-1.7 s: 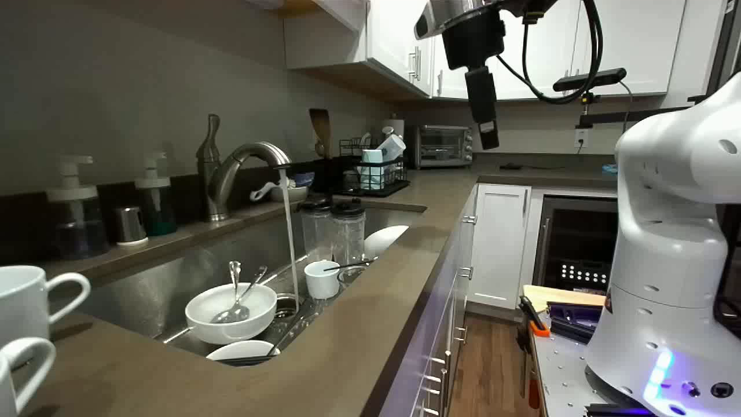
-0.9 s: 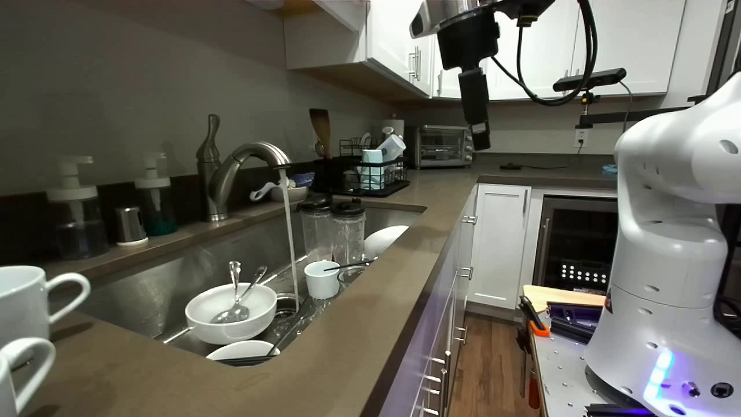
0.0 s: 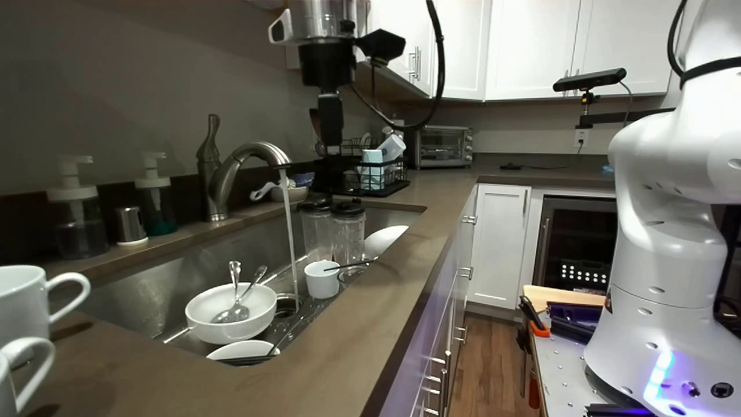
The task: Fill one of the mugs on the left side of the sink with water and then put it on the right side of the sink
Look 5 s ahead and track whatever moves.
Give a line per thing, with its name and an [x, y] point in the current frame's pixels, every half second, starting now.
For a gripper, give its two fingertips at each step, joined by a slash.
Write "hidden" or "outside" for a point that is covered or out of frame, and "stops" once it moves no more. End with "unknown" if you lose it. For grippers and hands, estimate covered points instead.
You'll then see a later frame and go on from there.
gripper: [335, 157]/[335, 170] [262, 168]/[271, 181] [209, 177]/[224, 193] [163, 205]/[177, 225] [114, 236]/[125, 261] [86, 252]/[97, 277] [76, 257]/[89, 280] [77, 260]/[90, 284] [61, 286]/[73, 310] [53, 303]/[59, 316] [53, 308]/[58, 320]

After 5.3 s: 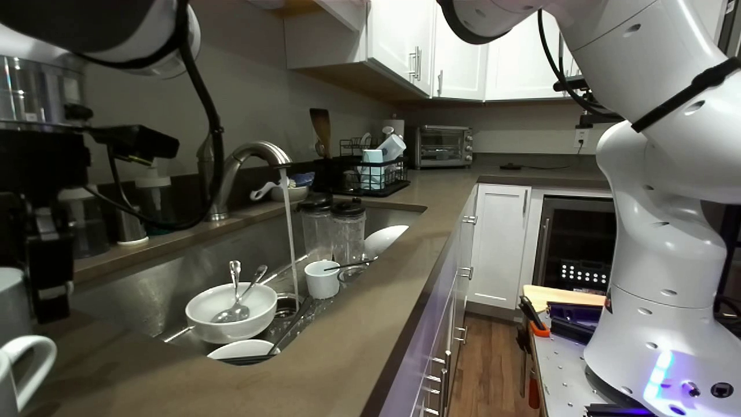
large white mug: [0, 320] [3, 318] [43, 312] [53, 293] [59, 271] [99, 260] [181, 262] [259, 262] [281, 242] [304, 222] [316, 210]
gripper: [54, 312]/[56, 317] [63, 311]/[66, 316] [118, 298]/[121, 303] [114, 292]/[117, 297] [116, 269]/[119, 274] [167, 250]/[169, 254] [237, 264]/[239, 268] [309, 262]/[311, 267] [337, 238]/[337, 242] [343, 221]/[344, 224] [351, 216]/[351, 218]

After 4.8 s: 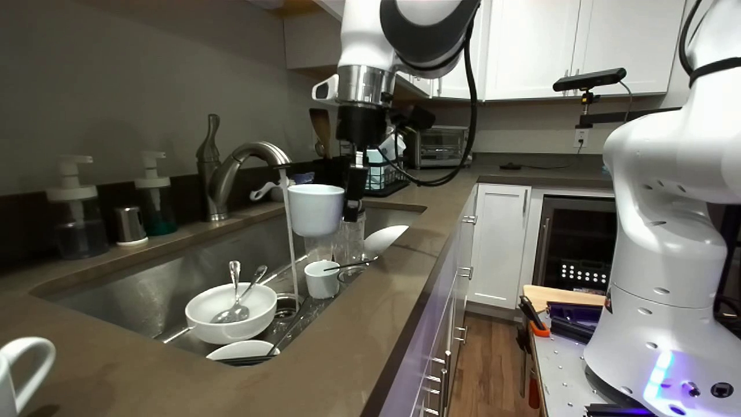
large white mug: [317, 210] [315, 210] [313, 210] [312, 210] [312, 209] [308, 208] [302, 211] stops
gripper: [350, 220]/[351, 222] [347, 212]/[348, 214] [342, 215]/[342, 216] [343, 218]/[344, 220] [340, 213]/[339, 214] [337, 212]/[336, 213] [328, 213]/[328, 215] stops

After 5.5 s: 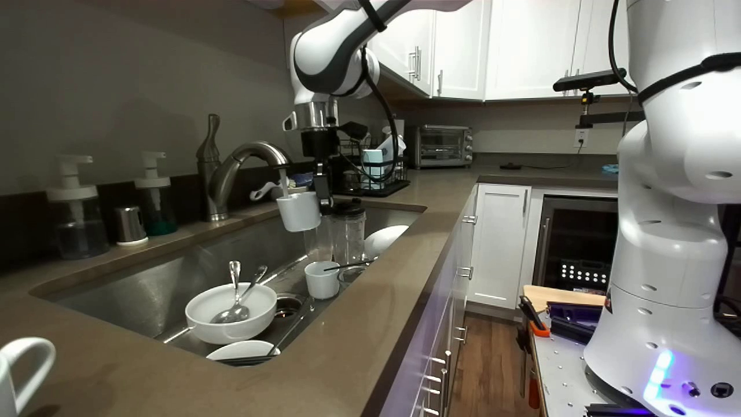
large white mug: [300, 211] [303, 217] [319, 227] [342, 220] [350, 218] [356, 215] [366, 207] [378, 201] [389, 196] [384, 199] [370, 200]
gripper: [328, 214]/[327, 215] [330, 219]/[329, 220] [346, 232]/[346, 233] [373, 218]/[373, 220] [379, 218]/[379, 220] [383, 217]/[382, 220] [391, 209]/[391, 212] [408, 206]/[408, 209] [414, 202]/[414, 203] [414, 206]/[413, 208] [393, 200]/[393, 202]

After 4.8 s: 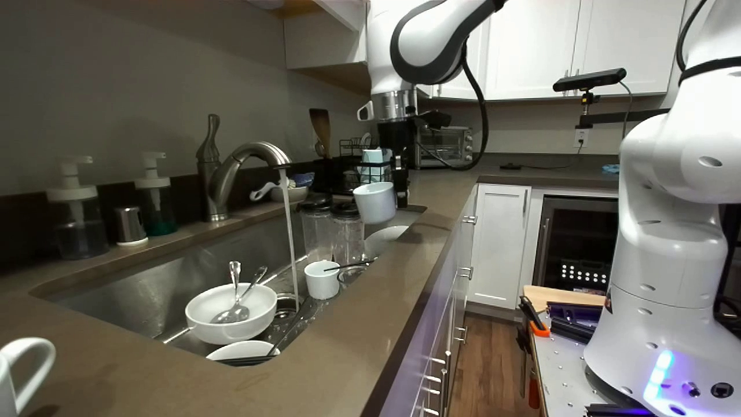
large white mug: [376, 202] [361, 198] [355, 198] [349, 197] [343, 197] [363, 188] [383, 178] [389, 178] [393, 179] [403, 172] [415, 163]
gripper: [403, 205]/[403, 207] [388, 196]/[387, 199] [387, 196]/[387, 200] [378, 196]/[378, 199] [370, 201]/[369, 204] [388, 196]/[387, 198] [409, 185]/[408, 187] [416, 185]/[415, 186] [417, 186]/[416, 187] [440, 183]/[439, 184] [451, 170]/[449, 171]

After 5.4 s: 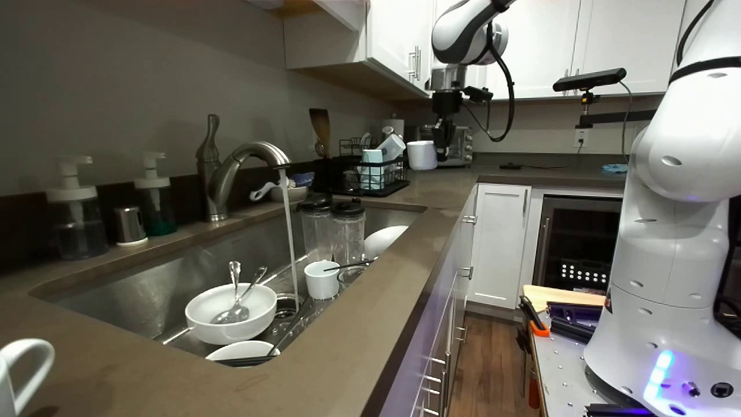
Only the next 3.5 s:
large white mug: [424, 155] [428, 161] [432, 167] [432, 171] [425, 174] [418, 179] [416, 184] [414, 187]
gripper: [443, 161]/[441, 162] [440, 169]/[438, 169] [450, 173]/[447, 174] [451, 177]/[448, 177] [443, 179]/[440, 180] [435, 185]/[432, 186] [433, 191]/[431, 192] [435, 190]/[428, 191]

